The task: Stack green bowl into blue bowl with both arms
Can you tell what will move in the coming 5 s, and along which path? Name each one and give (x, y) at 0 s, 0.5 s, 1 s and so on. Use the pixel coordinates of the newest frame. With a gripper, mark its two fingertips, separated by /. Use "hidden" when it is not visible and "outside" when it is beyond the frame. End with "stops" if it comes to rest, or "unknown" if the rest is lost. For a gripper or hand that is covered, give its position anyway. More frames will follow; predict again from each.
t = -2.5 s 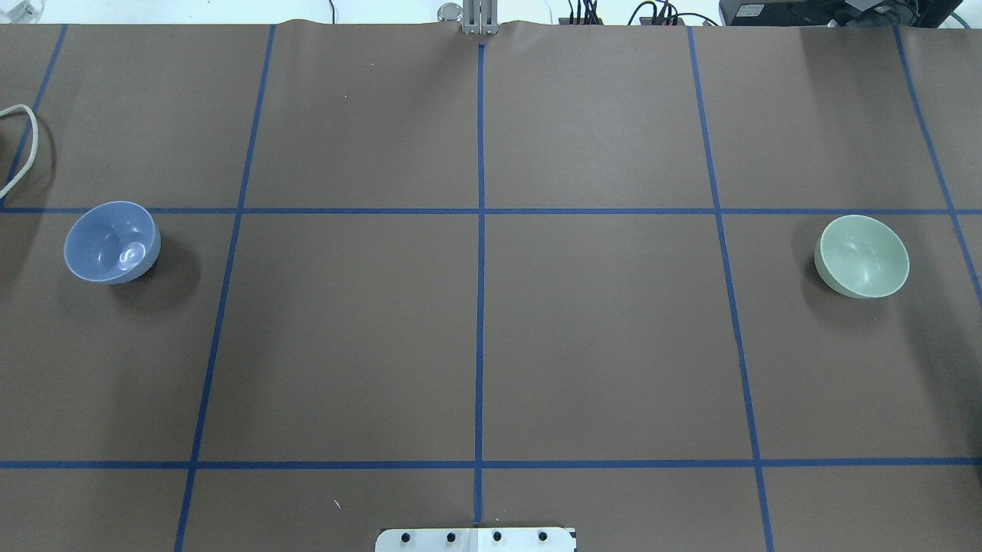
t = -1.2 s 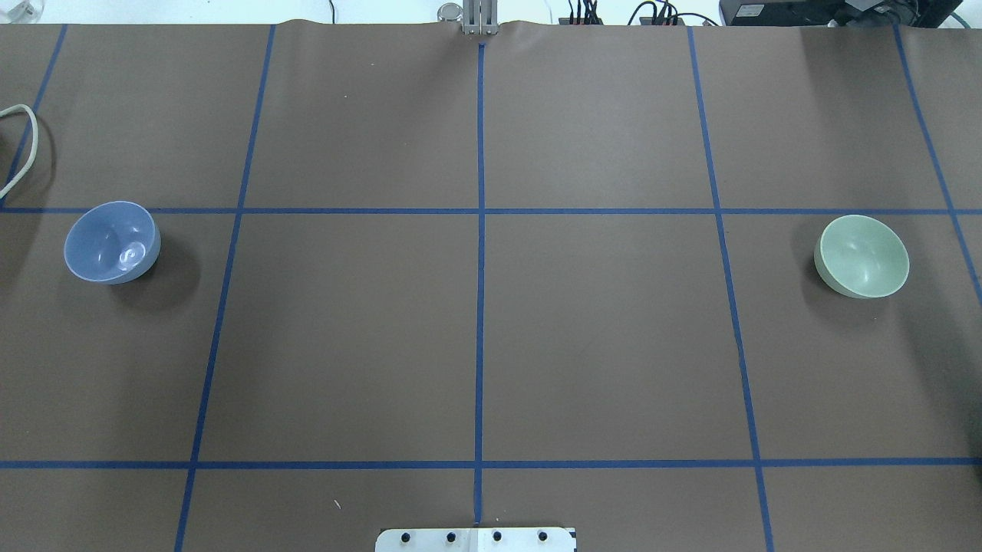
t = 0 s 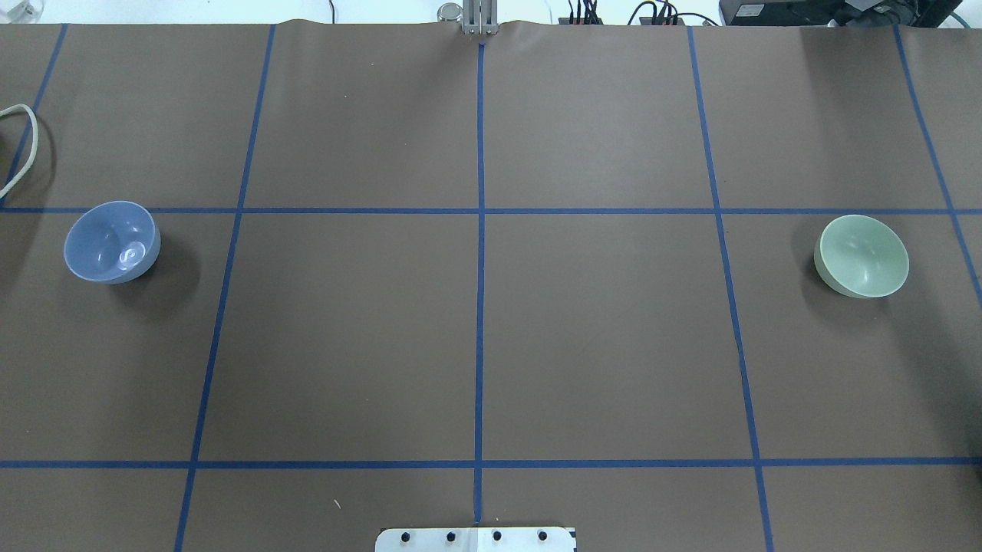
blue bowl: (112, 242) (112, 242) (112, 242) (112, 242) (112, 242) (113, 242) (133, 235) (153, 228) (247, 196) (359, 216) (420, 244)
robot's left gripper: outside outside/(26, 154) (22, 178)/(73, 187) (46, 209)/(94, 220) (59, 223)/(103, 235) (73, 228)/(102, 236) (88, 234)/(91, 235) (114, 227)/(117, 228) (197, 190)/(199, 190) (321, 217)/(324, 217) (376, 251)/(379, 251)
robot's right gripper: outside (965, 201)/outside (948, 200)/outside (939, 199)/outside (938, 198)/outside (938, 198)/outside (938, 200)/outside (936, 208)/outside (920, 231)/(973, 220) (902, 244)/(951, 231) (876, 241)/(923, 228)

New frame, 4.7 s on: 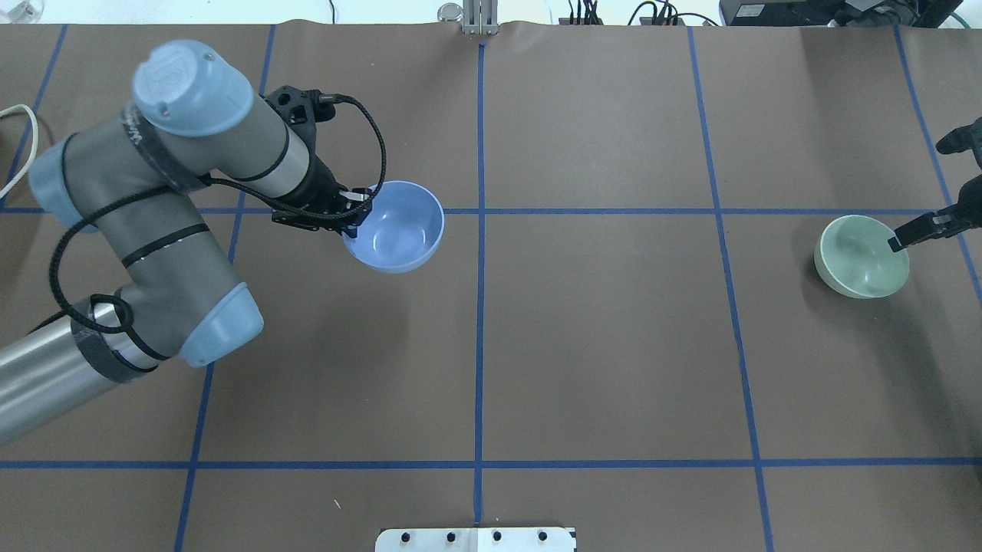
blue bowl: (394, 227) (432, 252) (441, 261) (445, 268) (455, 277) (467, 283) (476, 287) stops
green bowl: (861, 256) (861, 256) (861, 256) (861, 256) (844, 246) (820, 220) (806, 195) (802, 180) (790, 171) (750, 158) (625, 194)
robot's left gripper: (343, 230)/(346, 230) (385, 258)/(388, 257) (392, 266)/(395, 266) (396, 272)/(399, 271) (405, 280)/(408, 280) (420, 289)/(423, 289) (429, 291)/(432, 291) (429, 293)/(433, 292) (411, 285)/(452, 283) (316, 218)/(369, 217) (132, 151)/(186, 154)
robot's right gripper: (895, 245)/(943, 232) (871, 240)/(918, 229) (871, 246)/(915, 236) (878, 247)/(894, 244) (877, 240)/(879, 239) (844, 210)/(846, 210) (833, 187)/(835, 187) (836, 179)/(839, 179) (828, 169)/(830, 169) (769, 168)/(772, 169) (661, 207)/(664, 207)

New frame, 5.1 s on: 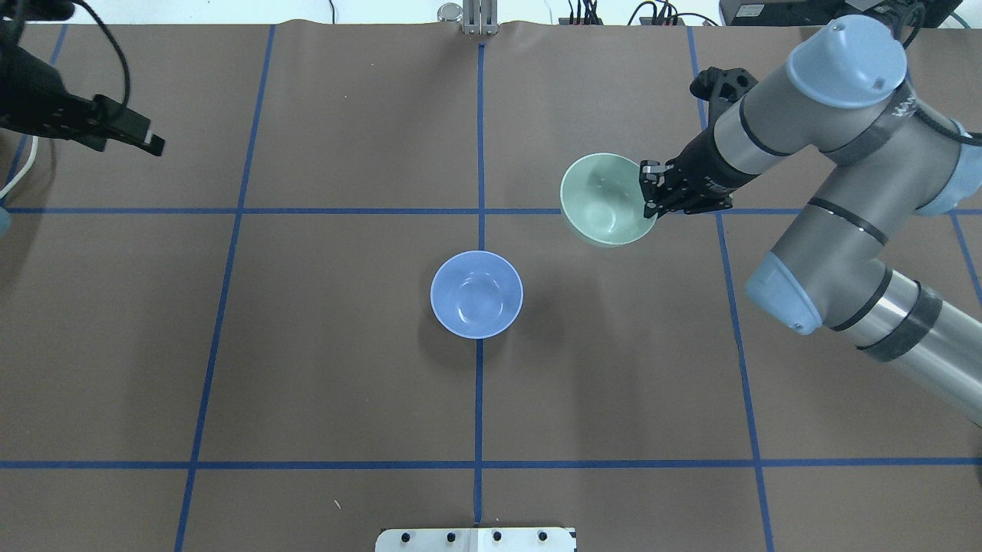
green bowl: (608, 199) (561, 221) (500, 263) (487, 288) (480, 296) (478, 287) (476, 276) (477, 273) (476, 278) (474, 286) (476, 290)
robot's left gripper: (107, 145)/(162, 150) outside/(16, 140) outside outside outside stops
robot's right gripper: (649, 211)/(652, 212) (585, 240)/(587, 241) (544, 273)/(547, 274) (526, 303)/(529, 304) (523, 307)/(526, 308) (522, 298)/(525, 298) (515, 286)/(518, 286) (520, 282)/(523, 283) (519, 287)/(522, 287) (516, 297)/(519, 298) (516, 298)/(519, 299)

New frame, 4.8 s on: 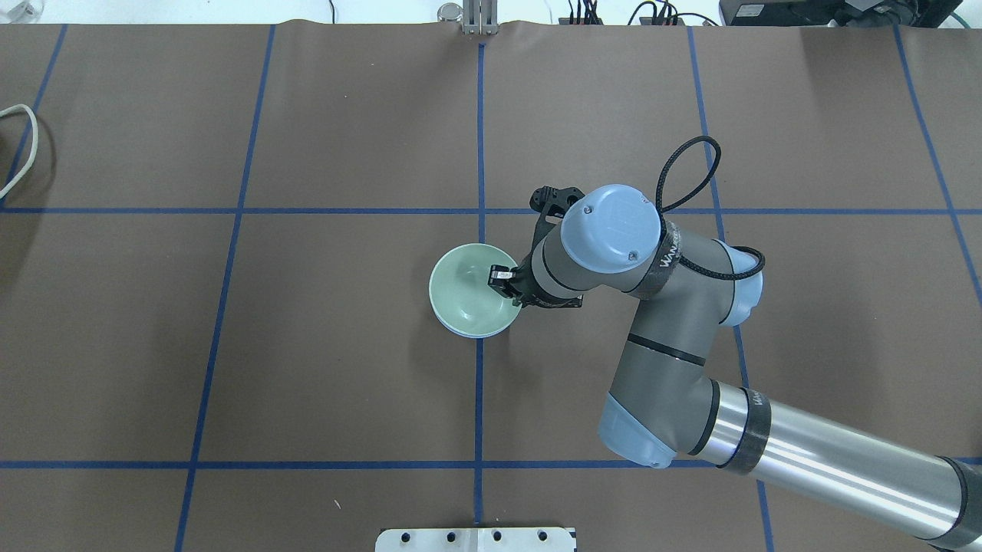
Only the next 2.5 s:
robot's right gripper: (518, 298)/(521, 299) (514, 291)/(521, 293) (514, 243)/(563, 255) (662, 133)/(719, 142) (909, 118)/(965, 113) outside

